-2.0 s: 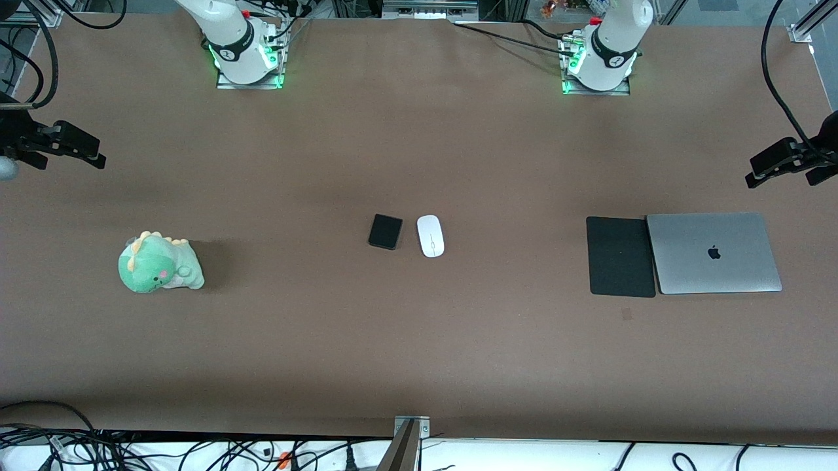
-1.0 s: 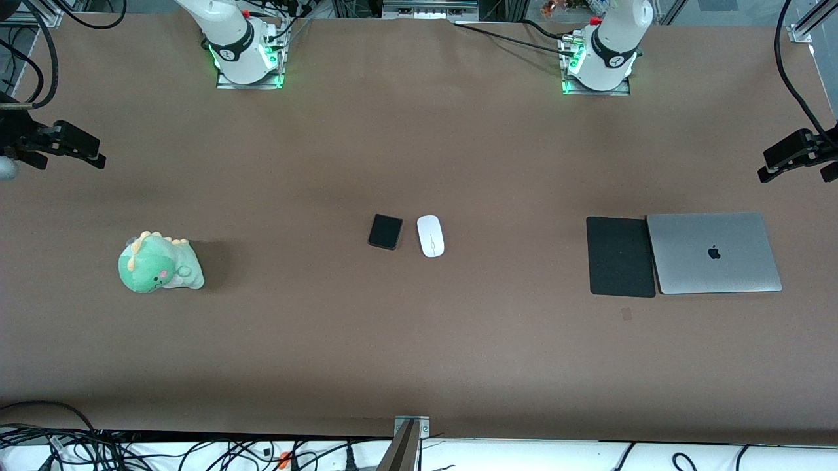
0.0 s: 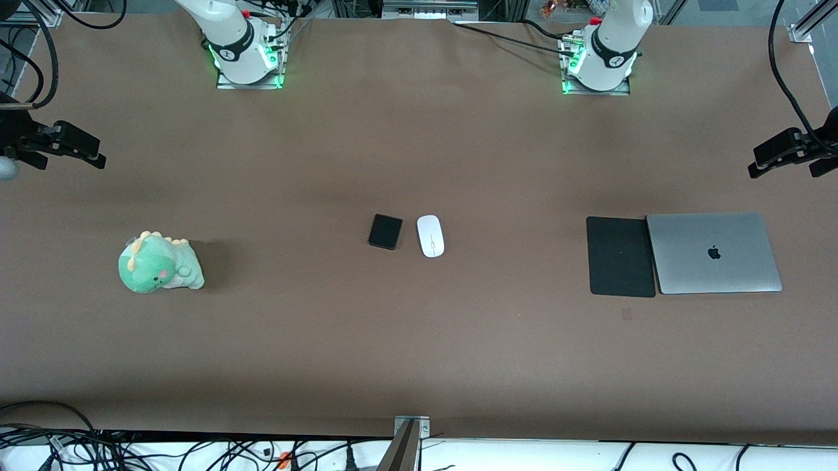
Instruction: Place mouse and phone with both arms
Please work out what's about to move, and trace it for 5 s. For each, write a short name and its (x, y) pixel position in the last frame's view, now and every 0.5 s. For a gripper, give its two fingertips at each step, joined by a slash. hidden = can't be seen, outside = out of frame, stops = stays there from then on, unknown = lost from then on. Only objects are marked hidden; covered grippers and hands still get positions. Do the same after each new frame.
robot's left gripper: (752, 172)/(810, 170) (752, 173)/(809, 171) (751, 173)/(808, 171) (746, 174)/(803, 171) (714, 182)/(766, 181) (622, 222)/(667, 218) (506, 238)/(547, 232) (426, 231)/(463, 224) (413, 226)/(446, 219) stops
robot's right gripper: (48, 164)/(101, 164) (48, 164)/(101, 164) (48, 164)/(101, 164) (48, 164)/(101, 164) (48, 164)/(101, 164) (49, 165)/(102, 164) (50, 165)/(103, 165) (90, 182)/(140, 179) (109, 196)/(156, 193) (124, 207)/(171, 202) (171, 214)/(211, 216)

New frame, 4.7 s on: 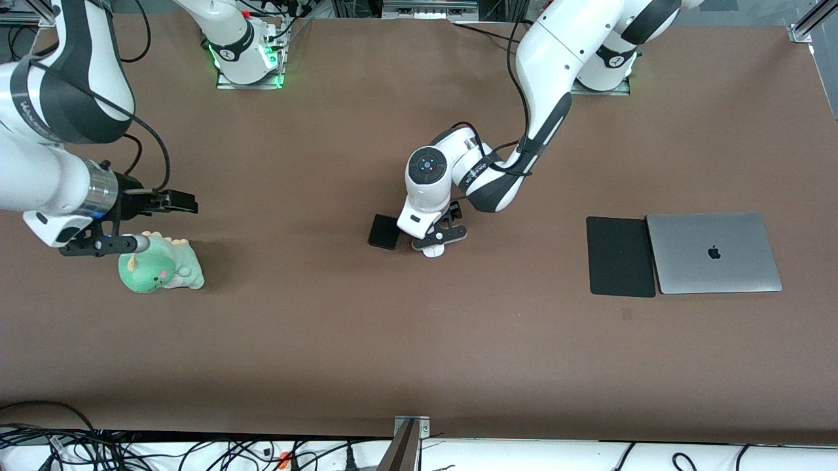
white computer mouse: (431, 235) (431, 235) (436, 243) (490, 275) (563, 282) (636, 286) (617, 260) stops
small black phone: (385, 232) (385, 232) (385, 232) (385, 232) (385, 232) (385, 232) (385, 232) (385, 232) (380, 234) (375, 237) (326, 244)
robot's left gripper: (414, 231)/(446, 222) (416, 232)/(445, 223) (421, 237)/(442, 230) (469, 268)/(492, 259) (583, 291)/(608, 284) (631, 278)/(655, 274) (601, 251)/(623, 249) (606, 250)/(629, 248) (605, 257)/(639, 255) (627, 279)/(665, 277) (682, 256)/(728, 254)
robot's right gripper: (151, 211)/(193, 208) (188, 217)/(227, 222) (204, 219)/(244, 226) (224, 223)/(262, 232) (293, 234)/(328, 247) (338, 236)/(371, 249) (358, 235)/(391, 244) (366, 231)/(398, 237) (370, 232)/(397, 236) (363, 233)/(390, 237) (310, 251)/(339, 253)

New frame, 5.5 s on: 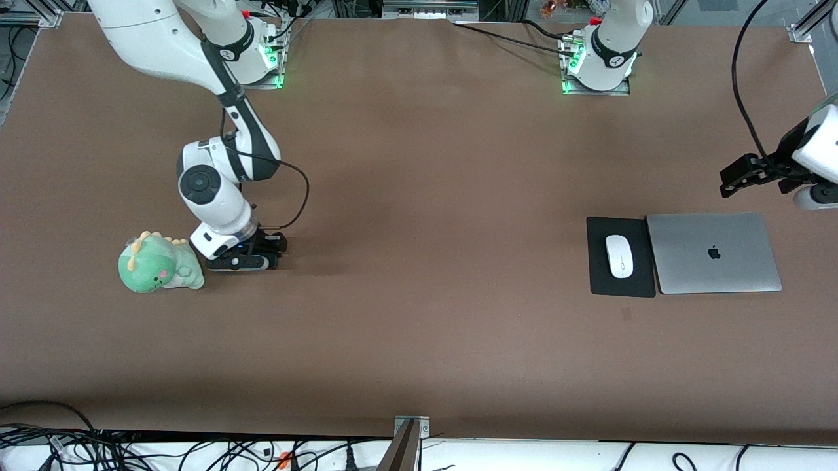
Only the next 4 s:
robot's left gripper: (723, 194)/(777, 189) (739, 190)/(793, 186) (735, 189)/(788, 185) (711, 177)/(764, 175) (721, 171)/(775, 170) (717, 173)/(772, 173) (717, 187)/(773, 187) stops
robot's right gripper: (250, 255)/(279, 254) (230, 254)/(259, 252) (229, 257)/(261, 253) (239, 260)/(273, 258) (209, 244)/(246, 244) (130, 195)/(171, 195) (72, 150)/(119, 150) (50, 140)/(101, 141) (50, 147)/(101, 148)

